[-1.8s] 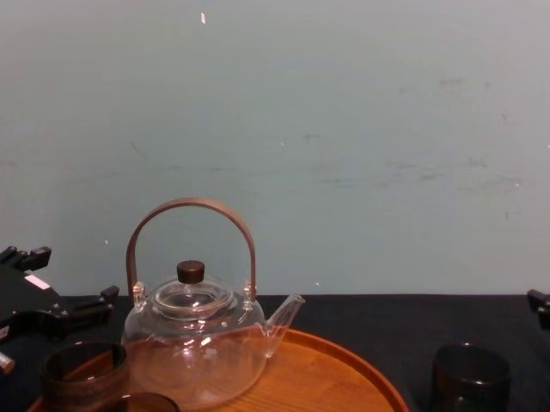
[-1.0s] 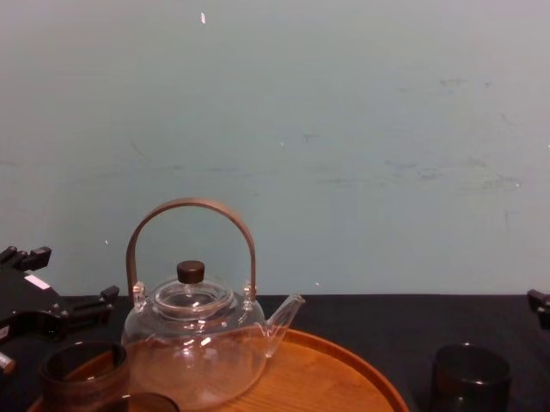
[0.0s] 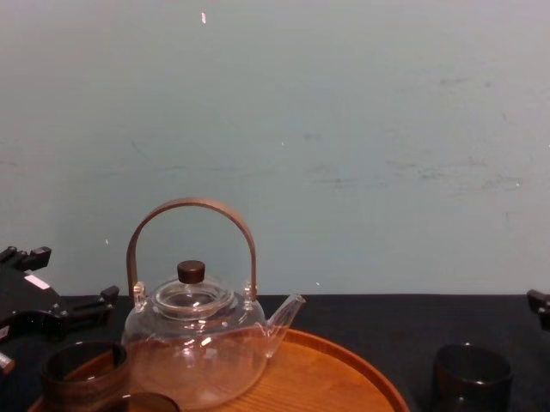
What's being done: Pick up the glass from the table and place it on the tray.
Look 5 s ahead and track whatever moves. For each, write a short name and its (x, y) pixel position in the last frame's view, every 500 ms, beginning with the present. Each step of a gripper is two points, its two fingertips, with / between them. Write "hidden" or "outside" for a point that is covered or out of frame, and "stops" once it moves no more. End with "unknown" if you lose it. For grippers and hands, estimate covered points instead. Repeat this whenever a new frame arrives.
right gripper: (530, 298)/(548, 283) (532, 294)/(548, 279) (517, 344)/(548, 326) (466, 400)/(499, 388) outside outside outside outside outside outside outside

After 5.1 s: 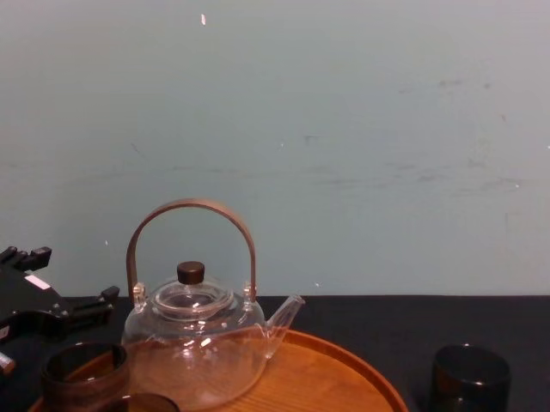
dark tinted glass: hidden hidden hidden hidden hidden hidden (415, 407) (343, 406) (296, 406) (288, 408) (279, 410)
right gripper: outside outside outside outside outside outside (383, 410)/(432, 395) (311, 410)/(357, 394) (266, 410)/(310, 395) (260, 410)/(304, 400) (255, 410)/(299, 405)

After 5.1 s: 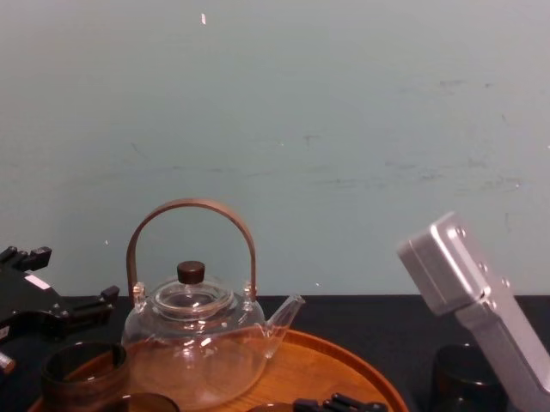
right gripper: (253, 410)/(297, 406) outside outside outside (527, 393)/(548, 373) (483, 388)/(536, 359) (453, 385)/(510, 353) (433, 385)/(487, 355) stops

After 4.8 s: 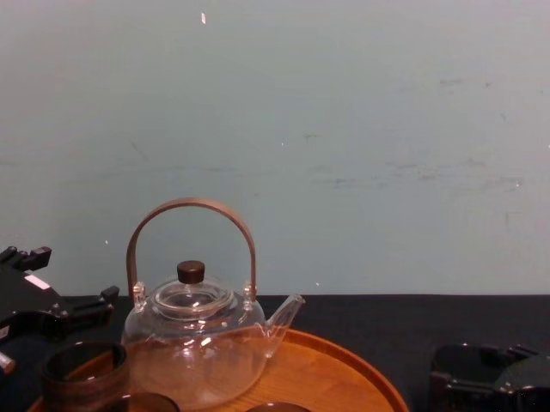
dark tinted glass: (468, 384) (468, 384) (445, 365) (389, 347) (337, 337) (331, 359) (326, 376) stops
right gripper: (433, 384)/(483, 355) (433, 384)/(483, 355) (411, 355)/(461, 325) (355, 340)/(403, 308) (303, 332)/(351, 298) (298, 346)/(347, 309) (294, 357)/(344, 317) (302, 346)/(354, 307) (344, 300)/(399, 263) (387, 254)/(444, 218) (493, 268)/(532, 240)

